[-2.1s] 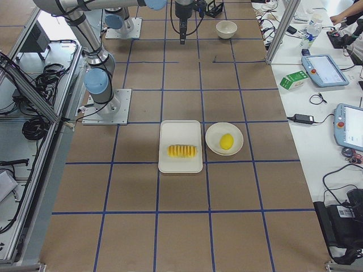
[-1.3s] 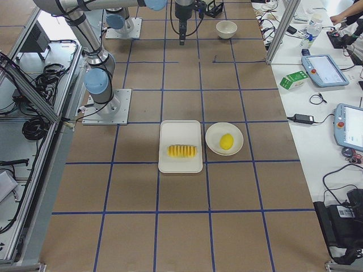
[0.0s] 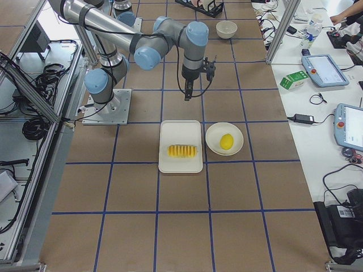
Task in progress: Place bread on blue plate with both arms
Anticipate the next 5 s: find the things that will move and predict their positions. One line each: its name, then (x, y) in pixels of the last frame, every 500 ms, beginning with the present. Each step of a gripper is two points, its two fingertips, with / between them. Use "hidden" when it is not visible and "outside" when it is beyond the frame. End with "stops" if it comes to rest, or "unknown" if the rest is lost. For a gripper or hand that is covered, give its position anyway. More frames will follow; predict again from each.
ridged yellow bread: (182, 151) (182, 151) (182, 151) (182, 151) (182, 151) (182, 151) (182, 148) (182, 142) (182, 131) (181, 115) (181, 99)
robot's right gripper: (187, 87)/(187, 101) (191, 125)/(192, 140) (190, 137)/(192, 153) (187, 142)/(188, 158) (185, 144)/(187, 159) (185, 147)/(185, 158) (186, 151)/(186, 153) (187, 145)/(187, 147) (186, 130)/(186, 132) (186, 113)/(186, 115) (185, 99)/(185, 101)

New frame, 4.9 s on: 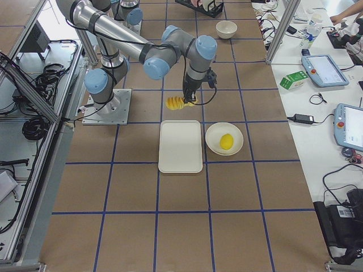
ridged yellow bread: (181, 103) (181, 86) (180, 70) (179, 56) (182, 49) (185, 48) (189, 48) (193, 49) (193, 51) (192, 53) (192, 54)
blue plate: hidden hidden (197, 34) (194, 53) (194, 58) stops
robot's left gripper: outside outside (198, 28)/(198, 28) (197, 45)/(197, 45) (199, 45)/(198, 46) (201, 27)/(199, 33) (195, 3)/(193, 10) outside outside stops
robot's right gripper: (185, 101)/(185, 103) (184, 86)/(184, 88) (184, 68)/(184, 69) (181, 55)/(181, 56) (183, 48)/(183, 49) (187, 46)/(188, 47) (191, 46)/(191, 47) (196, 48)/(196, 49) (195, 51)/(195, 52) (194, 50)/(195, 55) (196, 49)/(197, 56)

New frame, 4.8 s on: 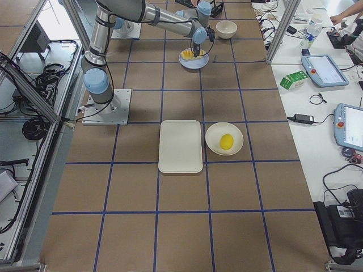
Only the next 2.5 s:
robot's right gripper: (195, 51)/(195, 57) (198, 45)/(199, 54) (196, 42)/(198, 53) (189, 37)/(190, 48) (186, 36)/(187, 47) (185, 36)/(187, 48)

